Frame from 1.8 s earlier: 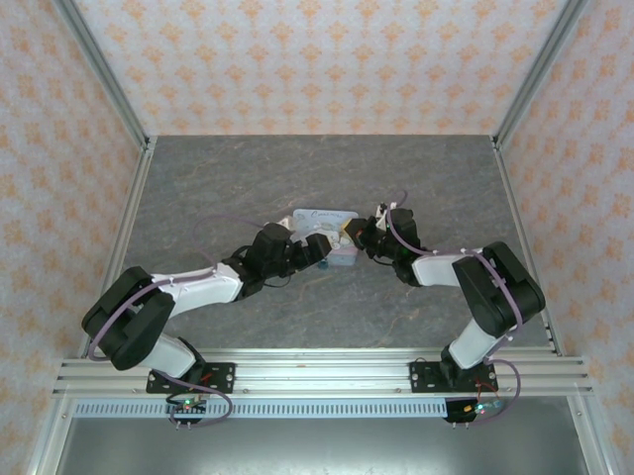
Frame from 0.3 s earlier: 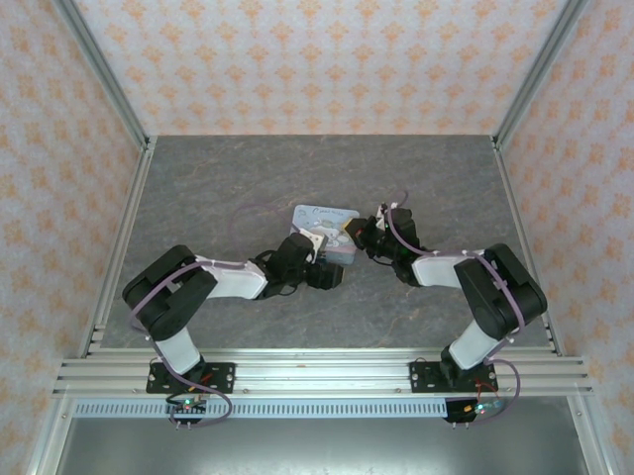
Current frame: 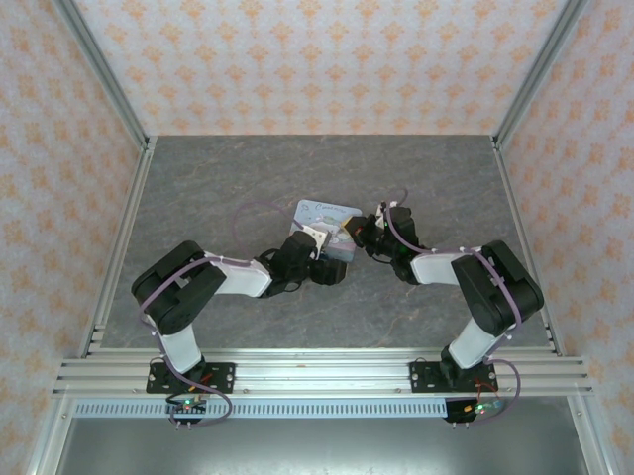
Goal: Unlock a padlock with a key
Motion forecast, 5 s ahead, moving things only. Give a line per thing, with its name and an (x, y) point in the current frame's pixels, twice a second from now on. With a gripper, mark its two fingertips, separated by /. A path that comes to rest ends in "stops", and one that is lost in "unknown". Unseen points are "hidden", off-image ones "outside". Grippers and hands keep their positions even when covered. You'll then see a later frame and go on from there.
robot's left gripper: (321, 259)/(345, 269) (325, 260)/(347, 264) (326, 259)/(346, 258) (329, 260)/(346, 258) (330, 259)/(343, 254) (327, 262)/(336, 258) (327, 262)/(333, 259) stops
robot's right gripper: (339, 225)/(339, 225) (340, 225)/(340, 225) (340, 224)/(340, 224) (340, 224)/(340, 224) (340, 223)/(340, 223) (340, 223)/(340, 223) (340, 223)/(340, 223) (340, 223)/(340, 223) (342, 219)/(342, 219) (342, 269)/(342, 269) (341, 273)/(341, 273)

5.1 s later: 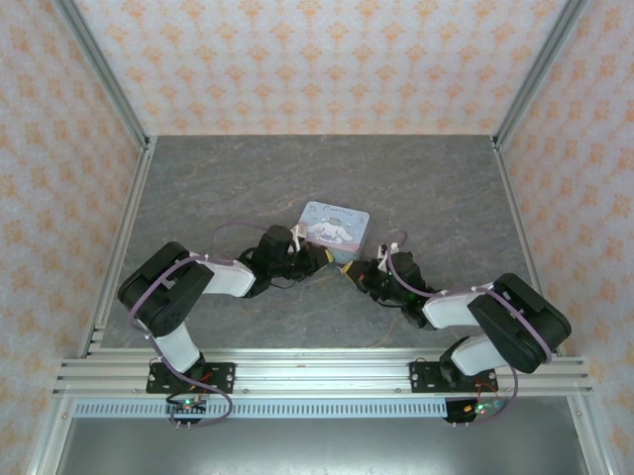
blue cartoon tin box: (334, 232) (336, 231) (336, 230) (336, 230) (335, 227) (335, 226) (333, 224) (332, 222) (329, 220) stops
small teal padlock: (330, 260) (334, 259) (334, 259) (334, 258) (335, 255) (335, 254) (334, 252) (333, 250) (332, 248) stops
small metal keys on ring: (337, 268) (341, 266) (341, 266) (341, 264) (342, 261) (343, 258) (341, 257) (339, 255) (337, 252) stops
robot's left gripper: (331, 262)/(332, 262) (334, 258)/(336, 257) (334, 258)/(336, 257) (334, 258)/(335, 257) (335, 254)/(336, 253) (335, 253)/(336, 252) (334, 251)/(335, 249) (334, 247)/(335, 246) (335, 245)/(336, 244) (336, 244)/(337, 243) (332, 241)/(333, 240)
robot's right gripper: (340, 271)/(340, 271) (341, 268)/(341, 268) (341, 265)/(341, 265) (340, 262)/(340, 262) (339, 259)/(339, 259) (342, 253)/(342, 253) (340, 251)/(340, 251) (338, 252)/(338, 252) (340, 246)/(340, 246) (337, 243)/(337, 243) (332, 240)/(332, 240)

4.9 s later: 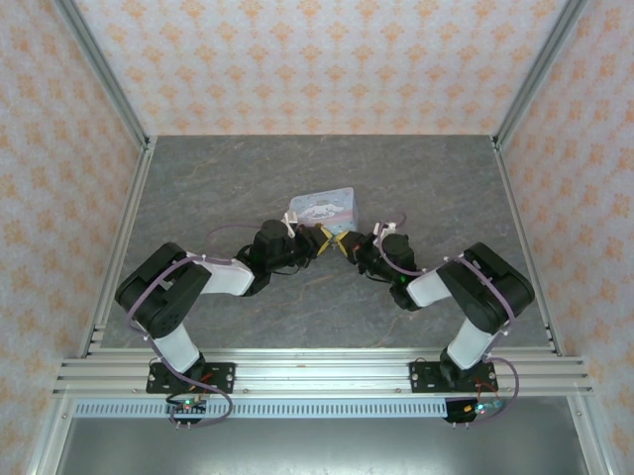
blue cartoon tin box: (325, 217) (327, 221) (330, 226) (332, 229) (334, 231) (336, 232) (336, 232) (335, 232) (335, 233) (335, 235) (332, 229)
small teal padlock: (330, 243) (331, 249) (332, 254) (333, 257) (334, 258) hidden hidden hidden hidden (331, 266) (331, 261)
small metal keys on ring: (335, 247) (336, 253) (338, 258) (339, 261) (340, 262) hidden hidden hidden hidden hidden (337, 275)
robot's left gripper: (333, 240)/(333, 239) (332, 246)/(333, 245) (335, 255)/(336, 254) (335, 258)/(336, 257) (336, 260)/(337, 259) (337, 262)/(338, 261) (336, 260)/(337, 259) (335, 259)/(336, 258) (331, 266)/(332, 265) (317, 272)/(332, 265) (306, 266)/(330, 255)
robot's right gripper: (333, 239)/(333, 239) (330, 242)/(334, 248) (341, 246)/(351, 255) (339, 265)/(349, 263) (336, 278)/(349, 271) (332, 271)/(343, 264) (332, 268)/(338, 265) (331, 268)/(340, 263) (337, 274)/(356, 268) (328, 272)/(346, 270) (332, 242)/(349, 244)

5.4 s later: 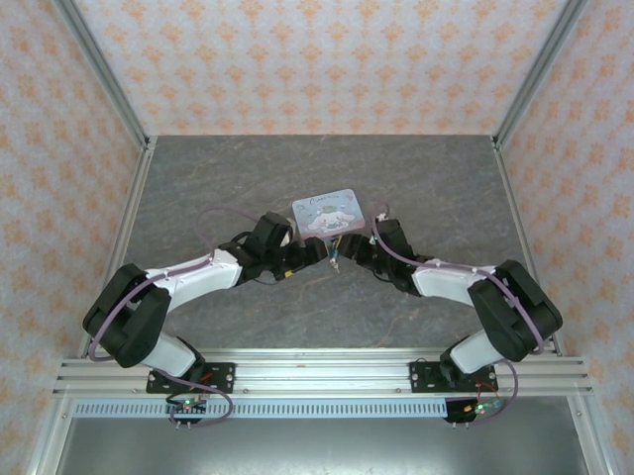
small teal padlock: (334, 251) (334, 251) (334, 250) (334, 249) (335, 249) (339, 249) (342, 249) (345, 245) (348, 239) (357, 238) (376, 251)
small metal keys on ring: (335, 265) (335, 265) (335, 265) (334, 264) (333, 264) (336, 265) (337, 264) (339, 258) (341, 248) (348, 243) (365, 257)
robot's left gripper: (299, 268)/(326, 257) (284, 252)/(311, 239) (283, 241)/(311, 231) (282, 244)/(310, 233) (281, 239)/(310, 229) (278, 232)/(310, 228) (280, 231)/(313, 234) (282, 230)/(315, 233) (284, 228)/(316, 231) (284, 228)/(316, 231) (284, 235)/(317, 238)
robot's right gripper: (335, 246)/(350, 249) (341, 259)/(350, 260) (330, 255)/(337, 256) (326, 253)/(331, 254) (328, 255)/(328, 255) (335, 257)/(335, 257) (337, 256)/(337, 256) (338, 250)/(338, 250) (341, 241)/(341, 241) (353, 236)/(353, 236) (373, 255)/(375, 256)

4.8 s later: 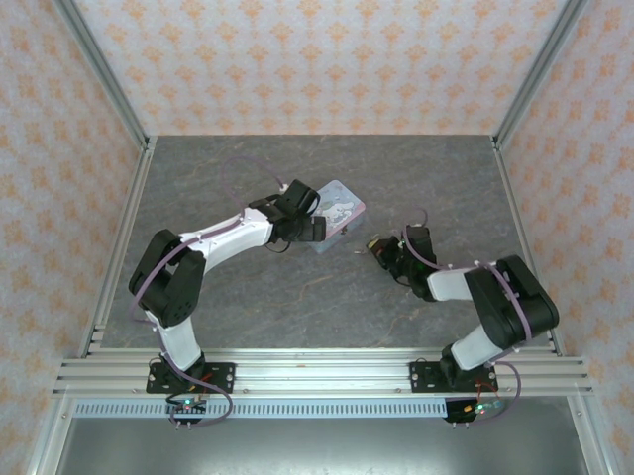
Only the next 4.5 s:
small teal padlock: (371, 245) (383, 259) (385, 261) (385, 260) (385, 260) (390, 263) (397, 266) stops
small metal keys on ring: (360, 251) (374, 265) (376, 268) (376, 268) (376, 268) (381, 270) (387, 273) stops
robot's left gripper: (285, 230)/(318, 233) (278, 224)/(312, 224) (218, 211)/(257, 206) (201, 214)/(241, 208) (208, 220)/(247, 213) (210, 221)/(249, 215) (212, 221)/(250, 215) (184, 213)/(224, 209) (170, 219)/(208, 213) (195, 224)/(229, 224)
robot's right gripper: (367, 247)/(367, 247) (382, 262)/(392, 270) (397, 225)/(423, 240) (372, 234)/(394, 247) (353, 230)/(373, 243) (357, 234)/(377, 248) (378, 234)/(400, 249) (436, 209)/(470, 226) (447, 217)/(482, 229) (434, 227)/(469, 233)

